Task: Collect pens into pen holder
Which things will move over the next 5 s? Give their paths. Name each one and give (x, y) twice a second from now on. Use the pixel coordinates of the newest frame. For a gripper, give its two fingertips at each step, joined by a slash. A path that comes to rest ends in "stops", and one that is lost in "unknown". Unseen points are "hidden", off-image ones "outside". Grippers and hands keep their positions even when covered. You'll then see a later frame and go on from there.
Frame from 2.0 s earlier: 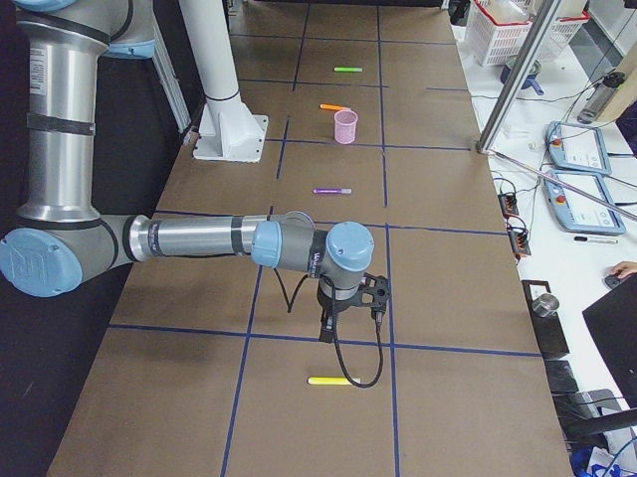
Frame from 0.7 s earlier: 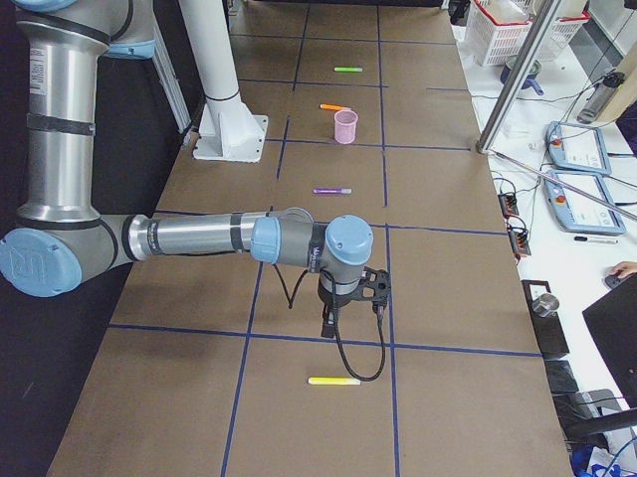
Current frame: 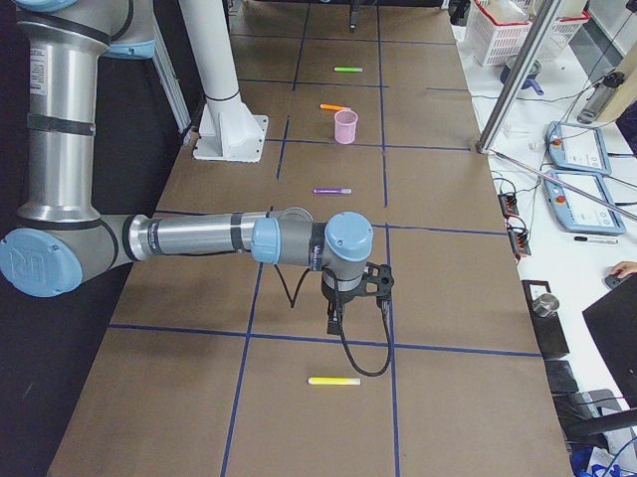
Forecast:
green pen: (348, 70) (348, 70) (348, 70) (348, 70) (348, 70) (348, 70) (351, 74) (354, 79) (354, 87) (353, 97) (351, 106)
robot's left gripper: (352, 26)/(352, 34) (351, 51)/(352, 59) (350, 63)/(349, 71) (348, 66)/(348, 75) (348, 67)/(348, 75) (348, 71)/(348, 73) (350, 70)/(349, 71) (356, 75)/(355, 77) (352, 93)/(351, 94) (353, 104)/(351, 105) (351, 109)/(349, 110)

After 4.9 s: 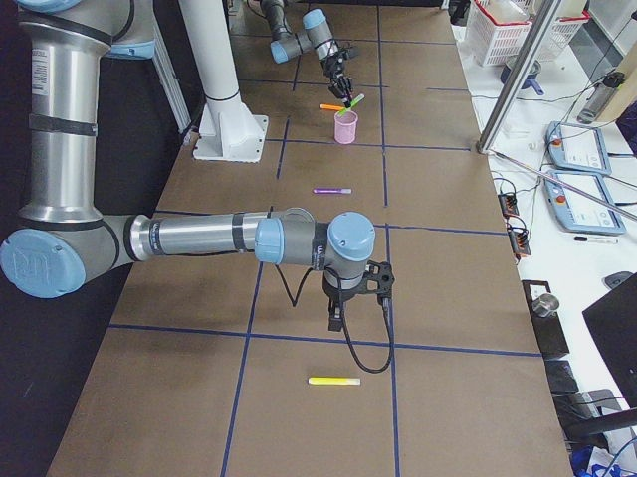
green pen: (351, 104) (348, 111) (345, 118) stops
robot's left gripper: (351, 108)/(349, 109) (352, 110)/(350, 111) (355, 107)/(349, 112) (359, 98)/(349, 105) (365, 79)/(359, 90) (365, 73)/(360, 85) stops
robot's right gripper: (336, 290)/(334, 324) (336, 290)/(334, 324) (336, 290)/(333, 324) (337, 293)/(335, 328) (334, 325)/(334, 359) (327, 354)/(325, 387) (336, 360)/(334, 391) (341, 360)/(339, 389) (340, 361)/(339, 389) (338, 363)/(337, 389) (335, 374)/(335, 383)

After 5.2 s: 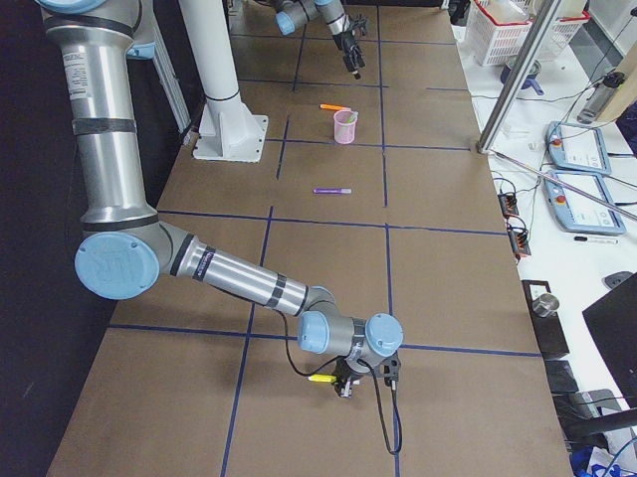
yellow pen: (333, 380) (354, 320) (375, 261) (386, 199) (377, 130) (362, 114) (352, 103) (353, 107) (347, 120) stops
robot's left gripper: (363, 69)/(359, 80) (363, 69)/(359, 80) (362, 70)/(358, 81) (358, 73)/(354, 83) (354, 77)/(350, 87) (350, 83)/(347, 93) (350, 83)/(347, 94) (350, 83)/(347, 93) (349, 84)/(346, 95) (345, 94)/(342, 106) (342, 101)/(339, 112)
robot's right gripper: (335, 376)/(335, 382) (364, 342)/(364, 349) (388, 266)/(390, 272) (389, 193)/(392, 198) (379, 126)/(380, 131) (360, 105)/(361, 109) (352, 102)/(353, 106) (357, 102)/(357, 107) (351, 94)/(354, 113) (352, 88)/(355, 109) (363, 103)/(364, 124)

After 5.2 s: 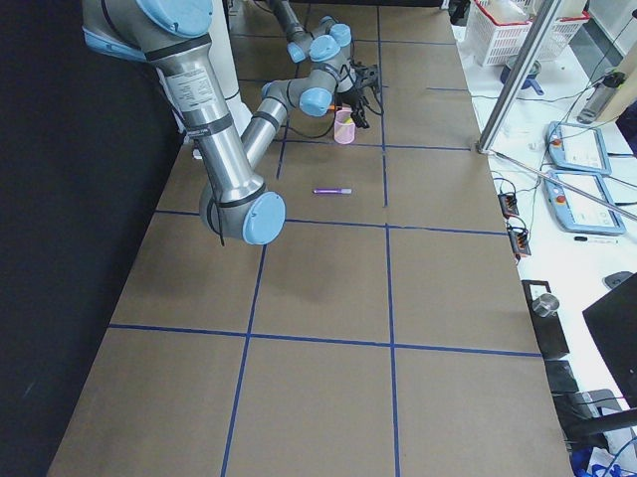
orange pen: (335, 107) (337, 104) (338, 100) (341, 97) (344, 98) (348, 101) (351, 105) (350, 111) (348, 116) hidden hidden
robot's left gripper: (341, 104)/(339, 113) (340, 108)/(340, 112) (341, 108)/(340, 110) (349, 96)/(349, 97) (355, 98)/(354, 98) (356, 98)/(355, 99) (359, 101)/(357, 102) (356, 106)/(354, 108) (355, 100)/(348, 105) (362, 85)/(354, 88) (364, 83)/(358, 88)
robot's right gripper: (367, 106)/(367, 127) (370, 107)/(370, 129) (372, 104)/(371, 127) (372, 104)/(372, 127) (373, 107)/(373, 130) (373, 108)/(373, 131) (373, 109)/(372, 132) (373, 111)/(372, 133) (370, 118)/(369, 141) (366, 142)/(363, 162) (357, 167)/(355, 185)

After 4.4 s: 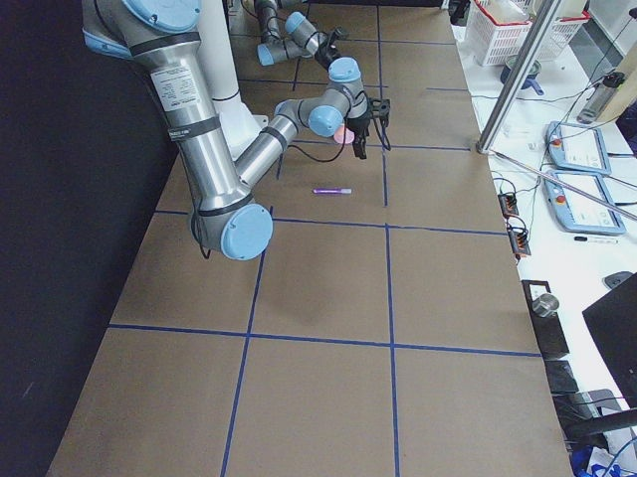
purple pen: (332, 191) (332, 191) (332, 191) (332, 191) (332, 191) (333, 184) (337, 156) (340, 129) (342, 121) (343, 115) (344, 109)
robot's right gripper: (366, 137)/(364, 158) (360, 163)/(357, 181) (349, 175)/(347, 191) (341, 179)/(340, 194) (336, 185)/(336, 194) (335, 189)/(334, 192) (338, 166)/(339, 170) (342, 129)/(343, 132) (346, 107)/(346, 110) (341, 102)/(342, 106) (345, 106)/(346, 109)

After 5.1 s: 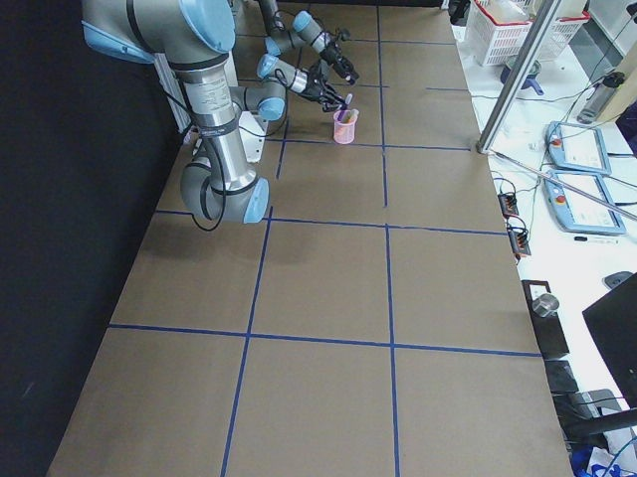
purple pen: (344, 108) (345, 115) (345, 122) stops
robot's left gripper: (358, 80)/(354, 85) (358, 81)/(354, 86) (358, 81)/(354, 86) (358, 80)/(354, 86) (362, 71)/(360, 77) (378, 37)/(375, 46) outside/(377, 10) outside outside stops
robot's right gripper: (346, 105)/(346, 108) (349, 102)/(349, 106) (350, 100)/(351, 108) (348, 89)/(349, 107) (361, 102)/(362, 121) (384, 145)/(388, 165) (394, 203)/(398, 229) (390, 272)/(392, 304) (370, 316)/(373, 352) (344, 332)/(346, 370) (337, 332)/(342, 368)

